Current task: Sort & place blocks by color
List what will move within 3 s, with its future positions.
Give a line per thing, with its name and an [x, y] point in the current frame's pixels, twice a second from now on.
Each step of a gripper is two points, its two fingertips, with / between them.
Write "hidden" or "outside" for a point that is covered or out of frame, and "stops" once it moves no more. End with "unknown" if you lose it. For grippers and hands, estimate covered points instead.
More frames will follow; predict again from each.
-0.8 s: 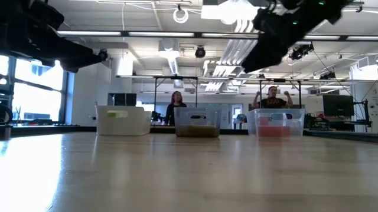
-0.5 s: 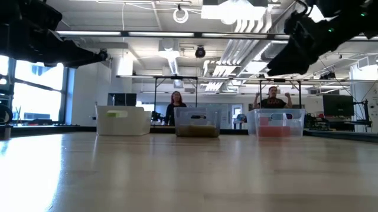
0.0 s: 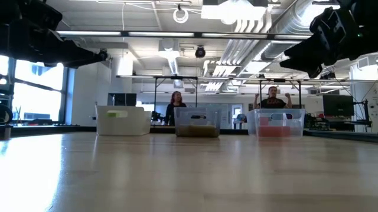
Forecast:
robot's right gripper: [283, 55]/[279, 64] [289, 66]/[284, 74] [286, 76]/[284, 82] stops

